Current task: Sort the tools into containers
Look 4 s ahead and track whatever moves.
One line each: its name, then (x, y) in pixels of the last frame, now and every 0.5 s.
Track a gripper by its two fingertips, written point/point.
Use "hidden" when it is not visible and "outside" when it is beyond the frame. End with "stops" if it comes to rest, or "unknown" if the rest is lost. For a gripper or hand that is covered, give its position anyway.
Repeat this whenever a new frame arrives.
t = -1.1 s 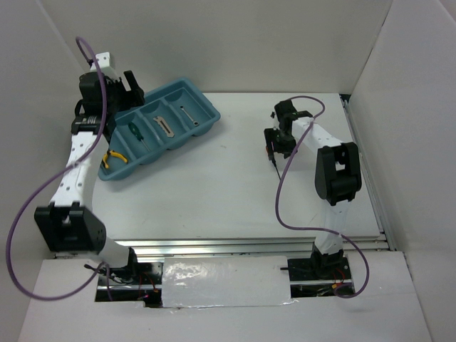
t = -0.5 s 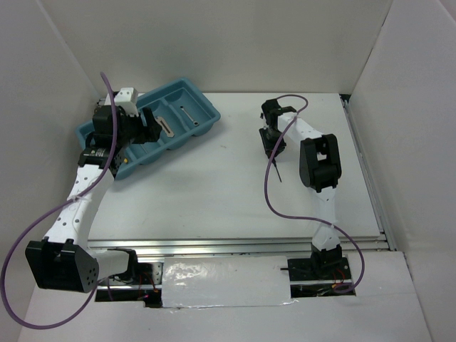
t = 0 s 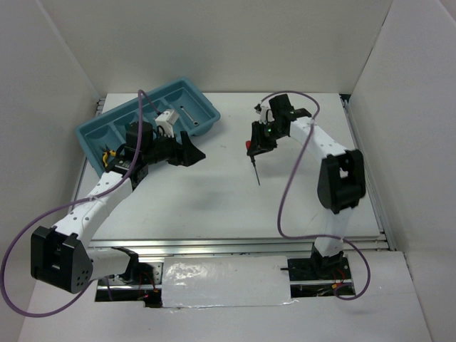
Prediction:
red-handled screwdriver: (253, 161) (232, 142) (229, 146) (214, 141) (150, 116) (133, 139) stops
robot's left gripper: (192, 152)/(205, 155) (219, 152)/(228, 153) (229, 147)/(236, 148) (227, 145)/(228, 145) (141, 108)/(144, 106) (131, 134)/(134, 132) (125, 132)/(142, 124) (107, 92)/(135, 96) (130, 174)/(153, 183)
robot's right gripper: (248, 154)/(251, 154) (227, 133)/(230, 133) (224, 137)/(226, 137) (218, 134)/(231, 137) (258, 126)/(275, 131) (265, 138)/(283, 142) (267, 138)/(285, 143) (283, 145)/(305, 143) (299, 184)/(322, 177)

